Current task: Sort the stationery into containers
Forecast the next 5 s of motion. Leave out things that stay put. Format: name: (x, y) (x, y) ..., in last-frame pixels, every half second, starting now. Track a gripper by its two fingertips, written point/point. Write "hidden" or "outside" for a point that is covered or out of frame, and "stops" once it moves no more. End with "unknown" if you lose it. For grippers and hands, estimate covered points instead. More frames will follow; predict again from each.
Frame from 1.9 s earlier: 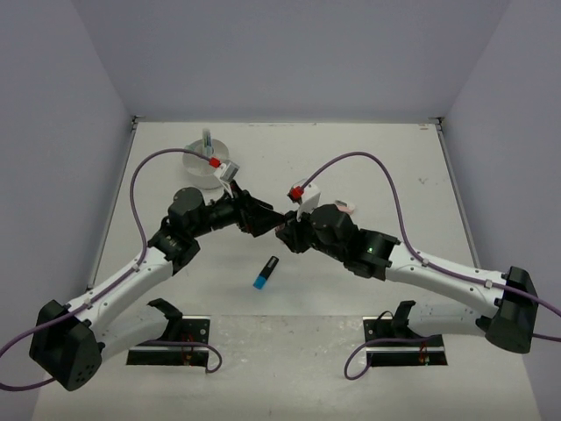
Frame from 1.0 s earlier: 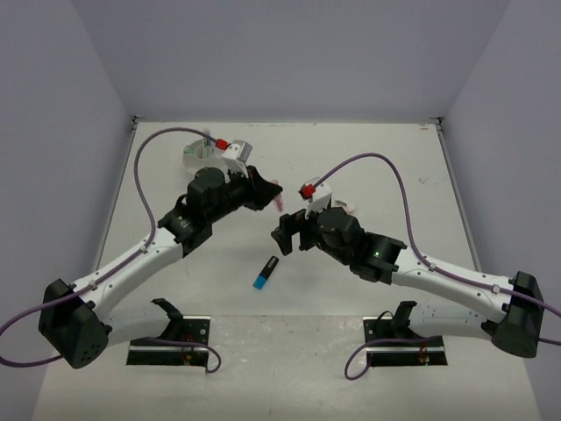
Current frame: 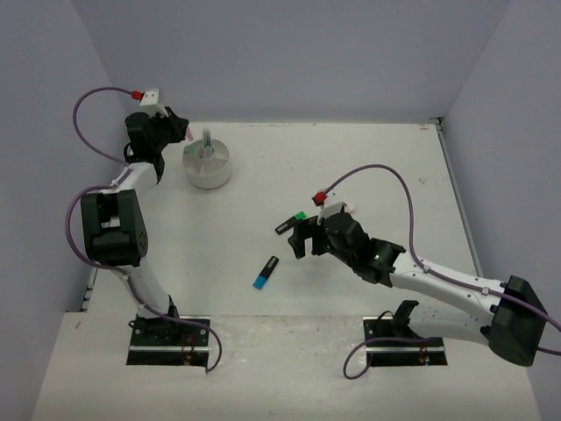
pale pink highlighter: (188, 131) (197, 149) (198, 152) (198, 152) (198, 152) (198, 152) (198, 152) (198, 152) (198, 152) (198, 152) hidden
black highlighter with blue cap: (266, 273) (266, 273) (266, 273) (266, 273) (265, 272) (263, 260) (262, 240) (246, 214) (211, 178) (183, 150) hidden
robot's left gripper: (184, 121)/(187, 121) (179, 128)/(198, 127) (149, 123)/(174, 109) (171, 175)/(198, 168) (172, 184)/(201, 181) (209, 201)/(229, 201) (251, 216)/(261, 221) (264, 216)/(265, 217) (176, 141)/(178, 140) (176, 141)/(177, 139) (172, 164)/(193, 149)
robot's right gripper: (289, 239)/(317, 228) (288, 241)/(315, 230) (272, 234)/(302, 237) (253, 256)/(276, 262) (259, 269)/(271, 272) (266, 266)/(272, 264) (260, 237)/(266, 232) (255, 234)/(274, 221) (279, 223)/(310, 213) (283, 223)/(312, 214) (281, 216)/(310, 212)

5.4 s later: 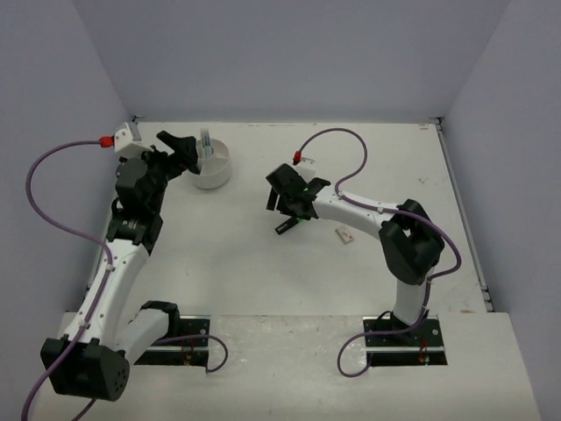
black highlighter with green cap: (290, 223) (290, 222) (279, 230) (263, 237) (253, 227) (228, 195) (192, 163) stops
robot's left gripper: (166, 152)/(192, 138) (180, 183)/(207, 174) (191, 185)/(217, 179) (244, 204)/(260, 205) (253, 205)/(258, 206) (222, 175)/(225, 174) (174, 140)/(177, 138) (172, 149)/(185, 140) (167, 149)/(190, 133) (191, 199)/(217, 201) (197, 207)/(223, 213)
robot's right gripper: (275, 206)/(299, 212) (280, 221)/(294, 226) (287, 230)/(293, 231) (251, 237)/(257, 232) (252, 231)/(258, 227) (261, 224)/(292, 211) (286, 222)/(318, 214) (288, 222)/(319, 214) (326, 196)/(357, 199) (338, 239)/(364, 234) (338, 239)/(345, 237)

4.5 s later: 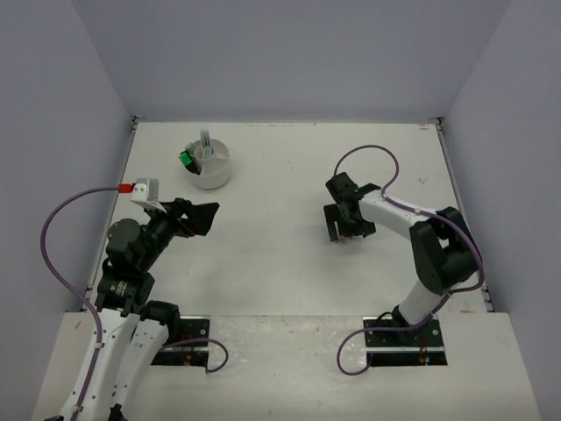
pale pink highlighter: (198, 152) (198, 152) (198, 152) (198, 152) (198, 152) hidden hidden hidden hidden hidden (217, 165)
black highlighter with green cap: (190, 163) (190, 163) (190, 163) (190, 163) (190, 163) (190, 163) hidden hidden hidden hidden (216, 143)
small beige eraser: (345, 234) (341, 234) (308, 230) (268, 225) hidden hidden hidden hidden hidden hidden hidden
robot's left gripper: (191, 201)/(217, 203) (198, 208)/(223, 213) (230, 224)/(247, 225) (256, 224)/(264, 225) (271, 221)/(271, 221) (258, 133)/(259, 132) (224, 130)/(225, 130) (217, 148)/(225, 146) (219, 140)/(243, 134) (233, 170)/(262, 174) (224, 199)/(251, 209)
robot's right gripper: (338, 241)/(363, 236) (338, 239)/(344, 238) (278, 237)/(284, 233) (267, 236)/(273, 232) (264, 239)/(278, 229) (305, 210)/(336, 205) (306, 219)/(335, 214) (304, 222)/(333, 216) (309, 216)/(338, 214) (335, 208)/(363, 203) (337, 209)/(359, 193)

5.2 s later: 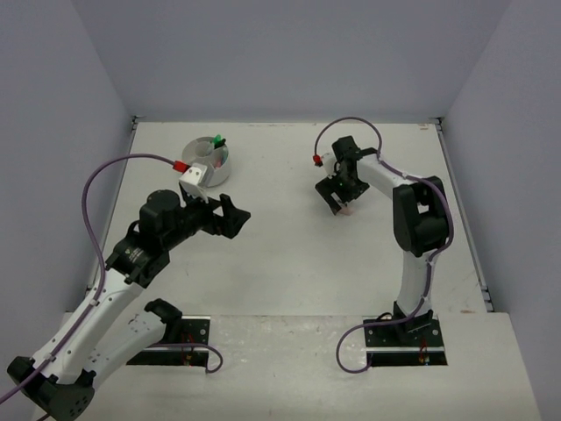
pink mini stapler: (343, 208) (342, 212) (274, 223) (268, 222) (255, 195) (220, 153) (185, 134) (187, 136) (190, 139) (190, 139) (173, 127)
robot's left gripper: (222, 202)/(249, 213) (221, 206)/(249, 215) (251, 211)/(268, 213) (263, 208)/(270, 210) (267, 205)/(270, 206) (205, 132)/(210, 132) (179, 121)/(182, 121) (187, 124)/(190, 125) (189, 126)/(191, 127) (189, 126)/(192, 127) (171, 118)/(174, 118)
robot's right gripper: (336, 213)/(355, 198) (336, 214)/(344, 210) (273, 228)/(280, 221) (260, 222)/(267, 215) (263, 220)/(271, 213) (278, 228)/(303, 209) (295, 252)/(314, 229) (293, 263)/(309, 238) stops

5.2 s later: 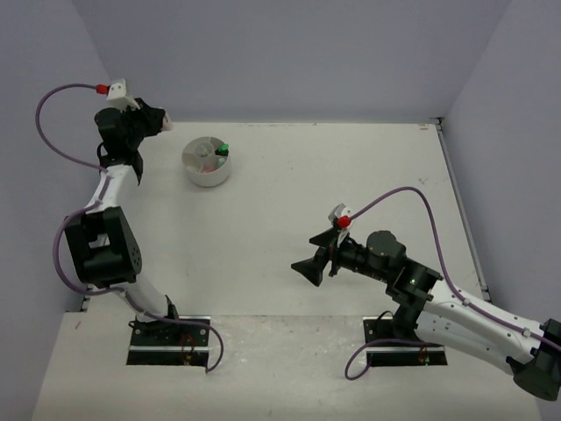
pink mini stapler: (166, 121) (162, 133) (167, 148) (170, 151) (171, 154) (172, 150) (181, 135) (191, 142) (194, 150) stops
robot's left gripper: (159, 111)/(163, 111) (153, 123)/(157, 122) (160, 138)/(164, 136) (163, 140)/(166, 139) (165, 144)/(168, 143) (166, 144)/(169, 142) (174, 120)/(178, 120) (189, 129)/(192, 129) (185, 127)/(195, 129) (153, 110)/(180, 106) (136, 180)/(170, 175)
robot's right gripper: (292, 265)/(308, 241) (293, 262)/(310, 239) (292, 262)/(310, 239) (292, 261)/(310, 238) (293, 260)/(311, 237) (293, 260)/(311, 237) (293, 260)/(311, 237) (291, 260)/(310, 238) (291, 261)/(310, 239) (293, 257)/(314, 236) (340, 211)/(373, 209)

